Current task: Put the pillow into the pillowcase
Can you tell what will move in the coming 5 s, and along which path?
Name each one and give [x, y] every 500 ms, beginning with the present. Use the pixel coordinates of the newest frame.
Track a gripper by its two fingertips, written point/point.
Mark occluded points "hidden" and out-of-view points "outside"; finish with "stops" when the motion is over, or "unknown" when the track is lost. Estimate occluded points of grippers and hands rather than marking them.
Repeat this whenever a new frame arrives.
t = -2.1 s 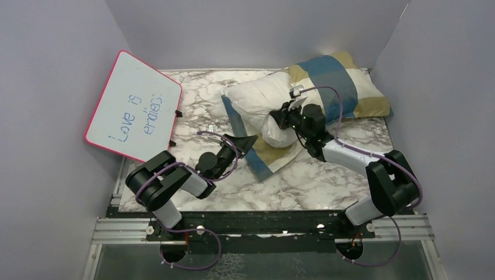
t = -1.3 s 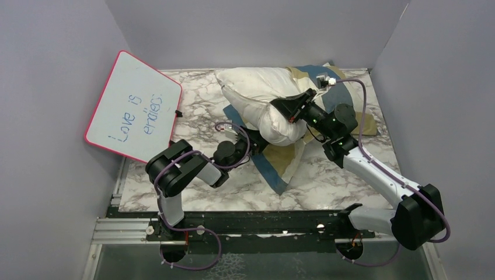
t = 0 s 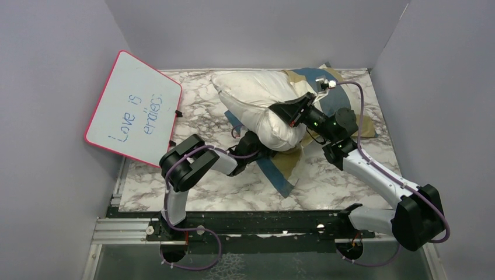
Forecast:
white pillow: [275, 105] [278, 106] [280, 106] [284, 106] [293, 95] [286, 107] [287, 127] [290, 133] [290, 129] [281, 133] [257, 133]
blue, tan and cream pillowcase: [306, 122] [304, 124] [302, 127] [302, 125] [312, 115] [315, 123] [312, 133] [311, 136] [309, 131] [300, 133] [260, 126]
robot's left gripper: [283, 143]/[284, 136] [271, 140]/[271, 140] [264, 145]/[264, 145] [264, 140]/[264, 140] [258, 143]/[260, 143] [241, 119]/[253, 125] [247, 121]/[250, 144] [261, 139]/[261, 139] [254, 135]/[254, 136] [253, 136]/[254, 137] [264, 153]/[264, 153]
robot's right gripper: [270, 104]/[270, 104] [275, 105]/[275, 105] [280, 105]/[280, 105] [284, 100]/[284, 100] [288, 94]/[288, 94] [276, 103]/[276, 103] [269, 131]/[269, 130] [265, 141]/[265, 140] [293, 123]/[303, 116] [305, 117]/[323, 124] [274, 115]/[286, 119]

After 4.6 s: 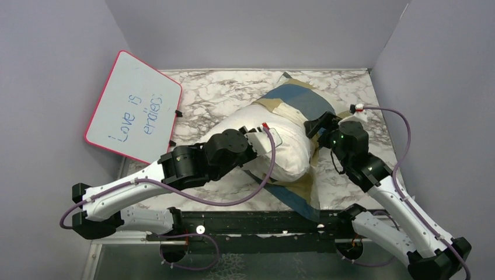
white pillow: [278, 135] [251, 133] [246, 120] [247, 104] [247, 99] stops
blue, tan and cream pillowcase: [299, 134] [251, 124] [242, 124] [237, 113] [235, 109] stops
robot's left gripper: [253, 138]/[254, 139] [266, 156]/[266, 156] [264, 123]/[264, 124] [270, 101]/[270, 101] [270, 93]/[270, 93] [271, 93]/[271, 93] [270, 92]/[271, 92] [265, 91]/[265, 91] [260, 88]/[261, 88] stops
robot's right gripper: [307, 122]/[324, 130] [264, 115]/[275, 118] [287, 92]/[303, 99] [299, 128]/[306, 131] [280, 116]/[284, 117] [273, 110]/[280, 110] [270, 104]/[277, 106] [275, 101]/[275, 101] [277, 112]/[278, 111] [277, 104]/[279, 103] [281, 105]/[283, 105]

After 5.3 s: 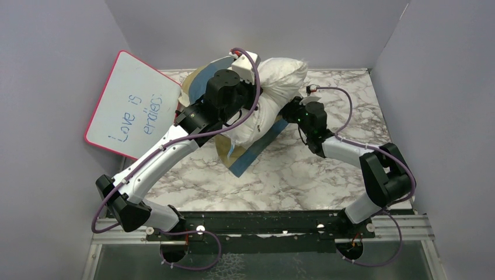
white pillow: [246, 96] [246, 96] [246, 96] [246, 95] [246, 97] [258, 99] [279, 102] [281, 108] [275, 114] [249, 122] [236, 126]
blue, tan and cream pillowcase: [234, 107] [234, 107] [232, 106] [231, 104] [230, 105] [260, 102] [311, 96] [314, 112] [294, 125] [254, 112] [235, 106]
robot's left gripper: [260, 88]/[260, 88] [260, 88]/[260, 88] [261, 88]/[261, 88] [260, 88]/[260, 88] [260, 89]/[260, 89] [258, 102]/[258, 102] [251, 110]/[251, 110] [254, 114]/[254, 114] [266, 125]/[266, 125] [268, 125]/[282, 137] [296, 91]/[319, 113]
robot's right gripper: [281, 105]/[284, 105] [285, 103]/[287, 104] [276, 100]/[281, 101] [274, 95]/[278, 96] [273, 93]/[273, 93] [283, 113]/[283, 113] [284, 119]/[284, 119] [276, 116]/[276, 116] [270, 122]/[270, 122] [268, 125]/[268, 125] [272, 126]/[272, 126]

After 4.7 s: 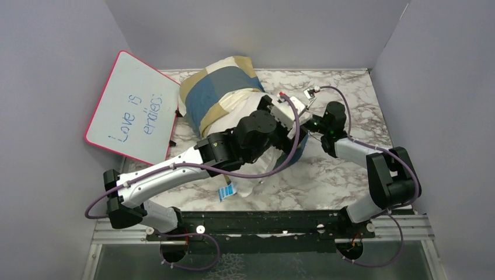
white pillow: [237, 125] [235, 126] [233, 121] [236, 120] [237, 117] [237, 114] [237, 114] [232, 115] [230, 115] [232, 115] [237, 113]
robot's left gripper: [278, 113]/[300, 132] [290, 104]/[308, 126] [261, 110]/[261, 111] [270, 113]/[271, 113] [273, 111]/[274, 111] [272, 109]/[273, 109] [273, 110]/[279, 113] [273, 97]/[287, 101] [275, 88]/[293, 96] [266, 114]/[267, 114] [275, 113]/[276, 114]
robot's right gripper: [273, 124]/[273, 124] [272, 126]/[272, 126] [278, 130]/[278, 130] [279, 125]/[279, 125] [277, 116]/[277, 116] [278, 104]/[278, 104] [276, 111]/[276, 111] [274, 112]/[274, 112] [275, 110]/[275, 110] [280, 111]/[280, 111] [280, 109]/[280, 109]

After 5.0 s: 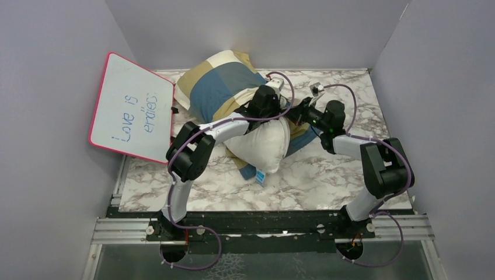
white pillow: [237, 113] [232, 111] [227, 112] [224, 113] [224, 113] [232, 113] [235, 113] [237, 113] [233, 116] stops
robot's left gripper: [274, 113]/[276, 114] [273, 112]/[276, 113] [265, 111]/[273, 112] [257, 104]/[269, 105] [256, 94]/[270, 96] [267, 112]/[268, 112] [277, 111]/[278, 112] [279, 114]/[281, 114] [269, 113]/[280, 115] [265, 108]/[274, 110] [247, 105]/[264, 112]
robot's right gripper: [280, 109]/[280, 109] [271, 114]/[271, 114] [265, 120]/[265, 120] [263, 120]/[263, 120] [264, 119]/[264, 119] [279, 114]/[279, 114] [277, 106]/[277, 106] [276, 116]/[276, 116] [272, 124]/[272, 124] [271, 122]/[271, 122] [271, 116]/[271, 116]

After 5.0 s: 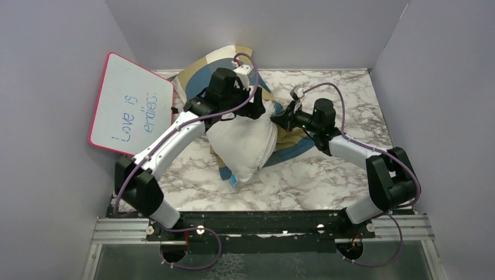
white pillow: [233, 114] [231, 109] [233, 99] [236, 96] [239, 95] [241, 95] [242, 98] [243, 103] stops
blue, tan and cream pillowcase: [239, 104] [237, 101] [240, 94] [245, 93] [249, 93] [251, 91] [252, 90] [253, 90] [256, 93] stops
robot's left gripper: [248, 105]/[265, 111] [244, 127]/[260, 139] [252, 119]/[252, 119] [257, 119]/[257, 120] [256, 116]/[257, 116] [258, 115]/[258, 115] [254, 116]/[267, 119] [248, 97]/[260, 99] [270, 102]/[271, 102] [278, 100]/[279, 100] [253, 103]/[268, 105]
robot's right gripper: [271, 117]/[271, 117] [267, 114]/[267, 114] [270, 116]/[270, 116] [274, 122]/[274, 122] [274, 125]/[274, 125] [268, 117]/[268, 117] [275, 113]/[275, 113] [270, 112]/[270, 112] [279, 111]/[279, 111] [278, 107]/[278, 107] [274, 110]/[274, 110]

